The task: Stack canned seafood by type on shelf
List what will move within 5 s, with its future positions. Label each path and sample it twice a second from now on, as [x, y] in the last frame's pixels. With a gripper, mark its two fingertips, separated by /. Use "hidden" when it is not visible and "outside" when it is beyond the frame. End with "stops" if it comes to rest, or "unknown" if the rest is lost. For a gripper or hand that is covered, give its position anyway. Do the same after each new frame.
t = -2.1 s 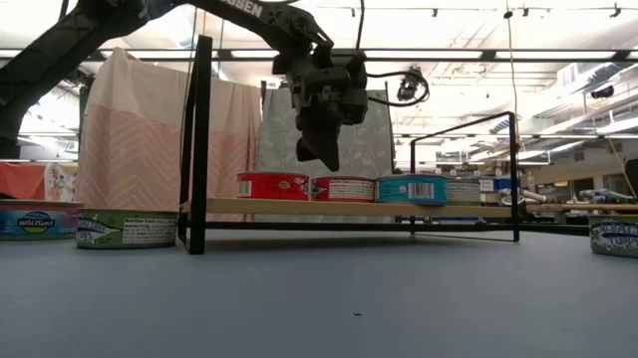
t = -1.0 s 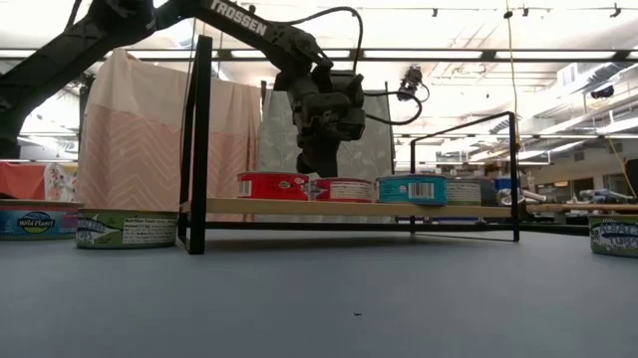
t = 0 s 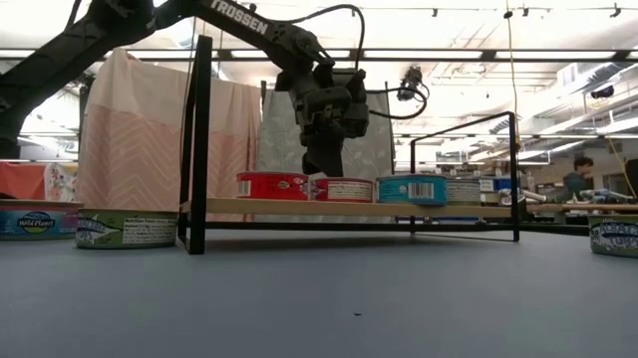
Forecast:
robot's left gripper: [339, 182]/[339, 182] [338, 185]/[338, 185] [338, 185]/[338, 185] [340, 179]/[340, 179] [343, 179]/[343, 179] [347, 178]/[347, 178] [352, 179]/[352, 179] [349, 175]/[349, 175] [352, 167]/[352, 167] [379, 143]/[379, 143] [340, 179]/[340, 179]

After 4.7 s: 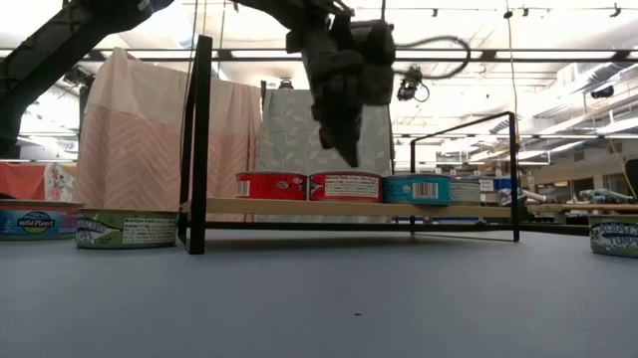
robot's left gripper: [354, 163]/[354, 163] [340, 179]/[340, 179] [345, 168]/[345, 168] [342, 166]/[342, 166] [336, 184]/[336, 184] [334, 182]/[334, 182] [341, 169]/[341, 169] [338, 175]/[338, 175] [330, 185]/[330, 185] [338, 191]/[338, 191] [336, 197]/[336, 197]

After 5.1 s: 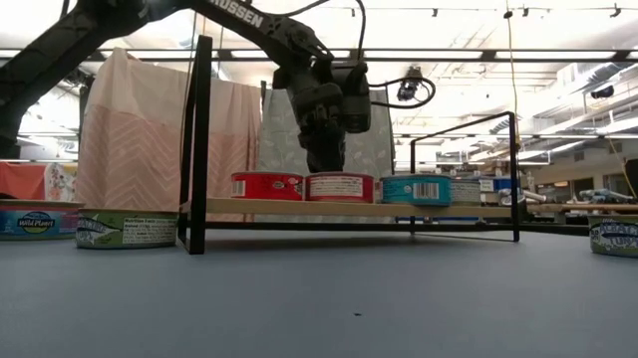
red tuna can with nutrition label: [339, 187] [351, 181] [363, 175] [370, 176] [370, 176] [370, 176] [370, 176] [370, 176] [370, 176] [368, 177] [363, 177]
robot's left gripper: [336, 197]/[336, 197] [339, 204]/[339, 204] [336, 208]/[336, 208] [328, 194]/[330, 192] [342, 135]/[346, 121] [359, 126]/[369, 113] [363, 130]/[371, 113] [368, 130]/[384, 118] [357, 164]/[380, 152] [356, 164]/[379, 158] [358, 163]/[374, 160]

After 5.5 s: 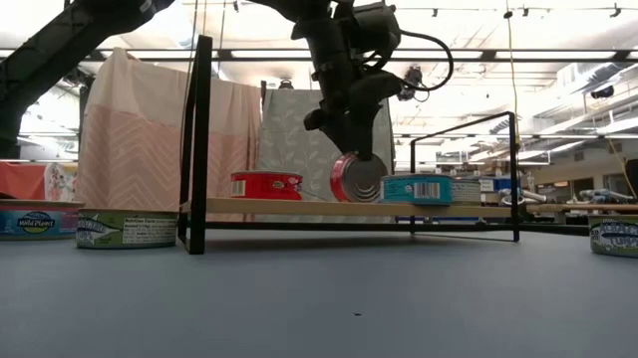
red tuna can with nutrition label: [359, 177] [345, 164] [319, 139] [305, 121] [280, 100] [255, 79] [260, 101] [264, 123] [268, 145] [265, 146] [265, 153]
robot's left gripper: [354, 164]/[365, 162] [341, 149]/[350, 146] [316, 119]/[321, 119] [317, 98]/[322, 97] [288, 7]/[291, 0] [253, 58]/[259, 55] [268, 80]/[271, 83] [270, 116]/[271, 121] [267, 130]/[268, 138] [258, 136]/[259, 145] [265, 124]/[269, 129]

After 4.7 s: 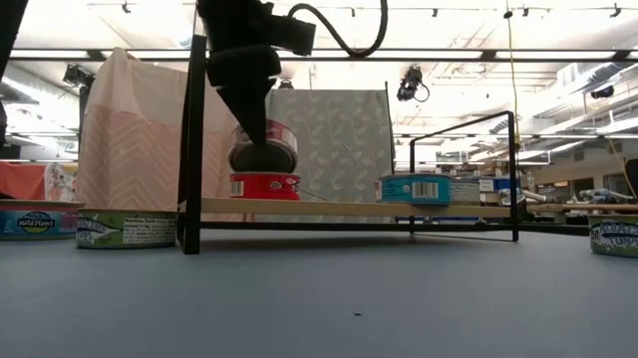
red tuna can with nutrition label: [263, 146] [266, 158] [266, 158] [266, 158] [266, 158] [266, 158] [267, 158] [268, 158] [279, 159] [305, 160] [305, 160]
red tuna can with barcode: [265, 186] [265, 186] [265, 186] [265, 186] [265, 186] [265, 186] [266, 186] [267, 186] [278, 186] [305, 187] [305, 187]
robot's left gripper: [257, 137]/[259, 145] [256, 112]/[261, 116] [282, 31]/[283, 28] [244, 29]/[244, 29] [222, 107]/[222, 107] [232, 133]/[232, 133] [234, 135]/[234, 135] [217, 147]/[217, 147] [231, 160]/[231, 160] [261, 161]/[261, 161] [251, 155]/[251, 155]

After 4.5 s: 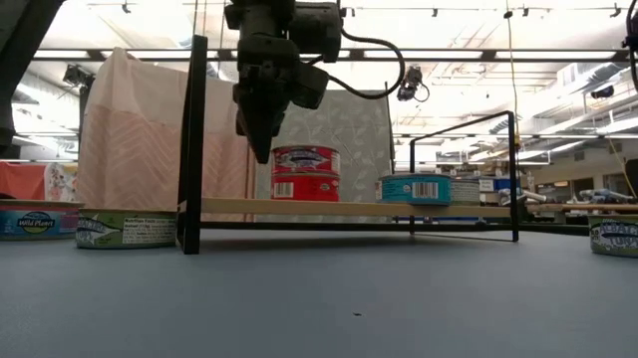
red tuna can with nutrition label: [305, 160] [305, 160] [308, 161] [321, 163] [334, 165] [340, 167] [345, 168] stops
red tuna can with barcode: [305, 187] [305, 187] [308, 187] [320, 188] [333, 189] [339, 190] [344, 190] [347, 191] stops
robot's left gripper: [261, 161]/[261, 161] [251, 155]/[251, 155] [274, 179]/[274, 179] [295, 183]/[295, 183] [314, 180]/[314, 180] [329, 174]/[329, 174] [338, 170]/[338, 170] [344, 162]/[344, 162] outside outside outside

